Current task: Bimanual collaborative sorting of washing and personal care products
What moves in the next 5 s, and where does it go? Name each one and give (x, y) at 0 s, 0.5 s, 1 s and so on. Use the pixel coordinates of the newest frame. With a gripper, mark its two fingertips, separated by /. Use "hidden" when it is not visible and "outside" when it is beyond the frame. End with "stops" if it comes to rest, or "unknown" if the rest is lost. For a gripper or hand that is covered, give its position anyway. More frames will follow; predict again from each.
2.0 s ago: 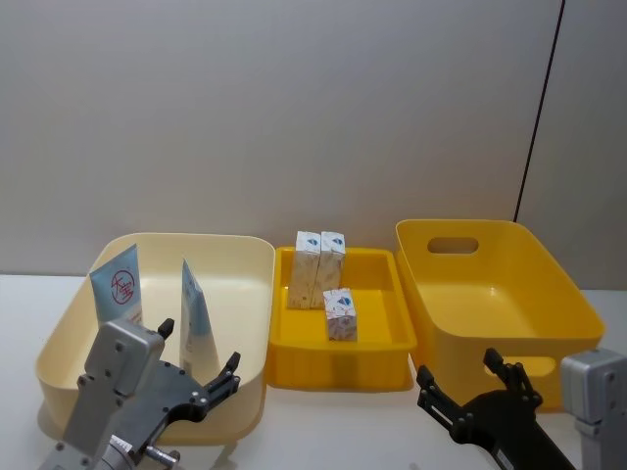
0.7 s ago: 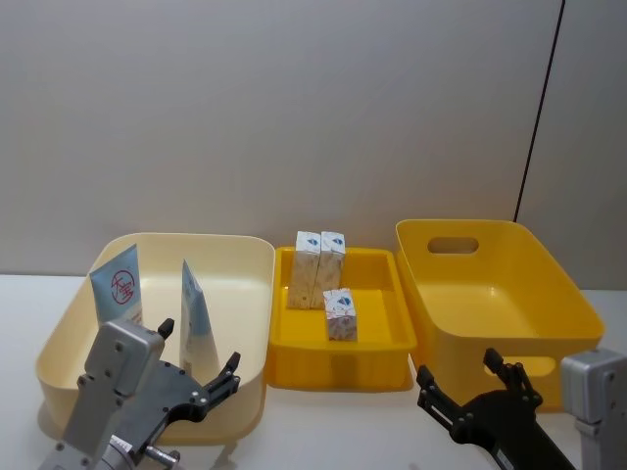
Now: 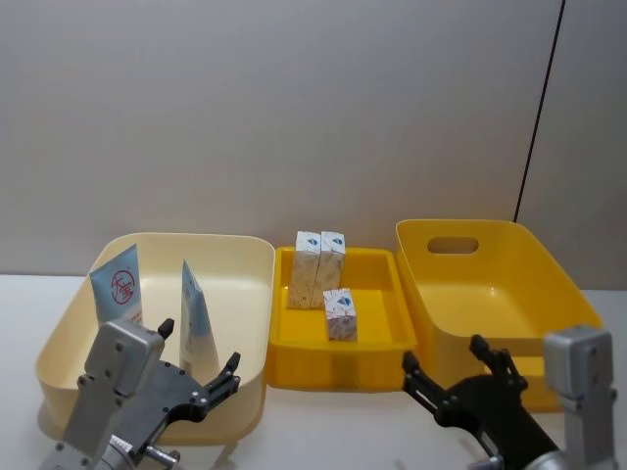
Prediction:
pink-patterned tissue pack: (340, 323) (340, 323) (340, 323) (340, 323) (340, 323) (340, 323) (340, 323) (336, 323) (335, 316) (340, 293) (365, 240)
robot's right gripper: (409, 357)/(474, 338) (375, 316)/(443, 302) (353, 296)/(418, 282) (329, 290)/(390, 273) (314, 302)/(373, 287) (305, 311)/(364, 297) (303, 315)/(360, 301) (311, 312)/(351, 302) (319, 309)/(343, 304) (322, 282)/(346, 276) (341, 223)/(366, 218)

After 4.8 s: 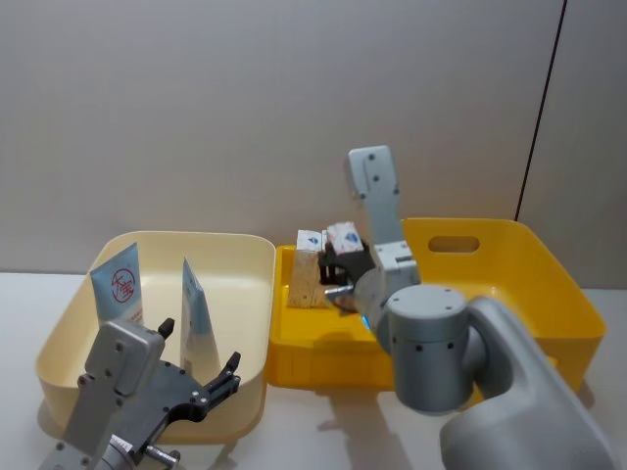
pink-patterned tissue pack: (347, 266) (392, 202) (474, 178) (498, 192) (481, 241) (459, 308) stops
robot's left gripper: (170, 320)/(234, 354) (170, 320)/(234, 354) (170, 320)/(234, 354) (170, 320)/(234, 354) (170, 320)/(234, 354) (170, 320)/(233, 354) (165, 307)/(227, 340) (168, 286)/(228, 320) (172, 281)/(229, 315) (173, 285)/(228, 319) (181, 291)/(221, 316)
robot's right gripper: (331, 248)/(356, 243) (373, 180)/(400, 176) (466, 142)/(496, 140) (491, 166)/(519, 164) (471, 176)/(515, 172) (458, 181)/(523, 176) stops

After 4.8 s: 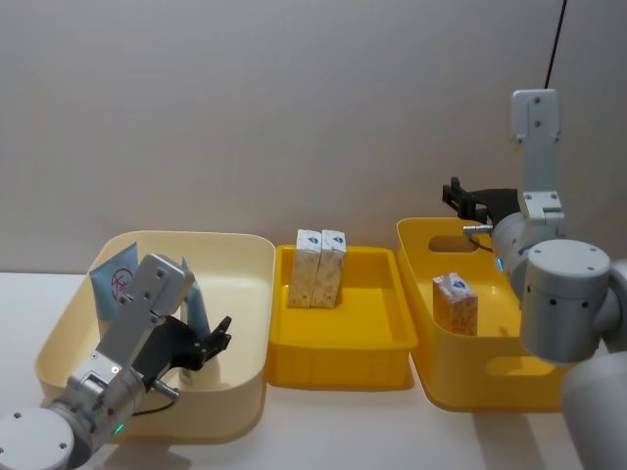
blue and white cream tube: (197, 329) (194, 326) (193, 325) (193, 325) (193, 324) (196, 301) (197, 282) (196, 263) (194, 238) (199, 220) (202, 212)
robot's left gripper: (177, 288)/(225, 318) (189, 296)/(212, 311) (192, 299)/(208, 309) (192, 299)/(208, 309) (193, 299)/(208, 308) (195, 270)/(210, 279) (198, 247)/(213, 256) (195, 236)/(211, 245) (192, 207)/(208, 215) (197, 189)/(214, 197) (202, 182)/(219, 189)
robot's right gripper: (456, 182)/(521, 177) (456, 182)/(521, 177) (456, 182)/(521, 177) (456, 182)/(521, 177) (456, 182)/(521, 177) (456, 182)/(521, 177) (456, 182)/(521, 177) (456, 182)/(521, 177) (439, 174)/(503, 165) (401, 176)/(463, 159) (360, 191)/(417, 166)

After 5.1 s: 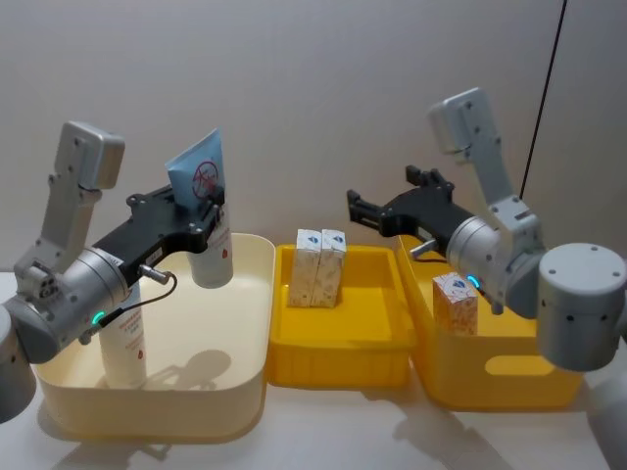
blue and white cream tube: (203, 211) (198, 206) (196, 205) (194, 210) (194, 215) (191, 222) (188, 228) (190, 231) (191, 235) (191, 241) (192, 243)
robot's left gripper: (202, 181)/(218, 188) (196, 176)/(213, 184) (193, 174)/(210, 182) (191, 178)/(208, 186) (190, 185)/(207, 193) (189, 192)/(206, 200) (185, 197)/(201, 205) (188, 199)/(204, 207) (188, 209)/(204, 216) (187, 217)/(204, 224) (189, 216)/(206, 223)
robot's right gripper: (353, 195)/(409, 169) (307, 230)/(357, 195) (253, 289)/(292, 243) (223, 322)/(257, 271) (212, 326)/(249, 276) (206, 326)/(245, 277) (213, 303)/(255, 257) (202, 316)/(242, 268) (199, 310)/(240, 263) (189, 314)/(231, 267) (180, 310)/(224, 267)

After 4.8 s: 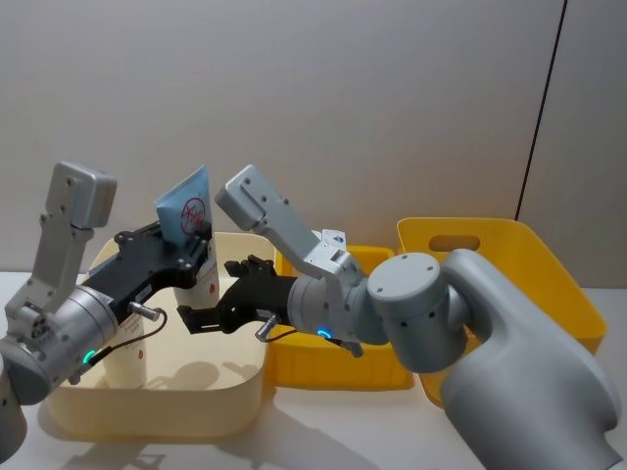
blue and white cream tube: (191, 244) (193, 241) (192, 235) (193, 235) (193, 235) (192, 235) (213, 229) (265, 214) (318, 199) (396, 178) (463, 163)
robot's left gripper: (188, 217)/(205, 224) (190, 214)/(207, 221) (190, 209)/(207, 217) (190, 207)/(207, 215) (190, 207)/(207, 215) (188, 205)/(212, 216) (175, 198)/(226, 223) stops
robot's right gripper: (183, 312)/(226, 266) (175, 307)/(220, 266) (164, 301)/(210, 261) (162, 294)/(200, 264) (164, 291)/(195, 265) (163, 291)/(195, 265) (166, 288)/(198, 262) (211, 264)/(244, 242) (282, 240)/(317, 220) (368, 218)/(405, 201) (450, 209)/(488, 194)

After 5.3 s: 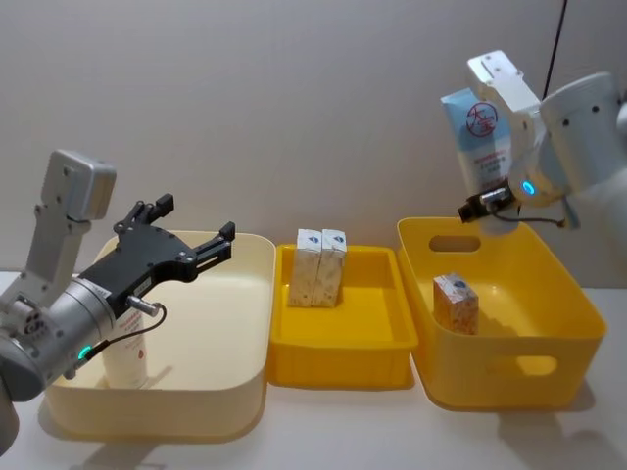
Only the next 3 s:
pink-patterned tissue pack: (455, 308) (458, 308) (513, 326) (511, 327) (509, 327) stops
blue and white cream tube: (485, 160) (452, 174) (437, 249) (447, 283) (457, 317) (447, 323) (447, 323)
robot's right gripper: (470, 213)/(507, 199) (440, 229)/(474, 213) (425, 242)/(469, 218) (422, 245)/(470, 220) (421, 243)/(468, 218) (416, 215)/(464, 187) (413, 180)/(463, 148)

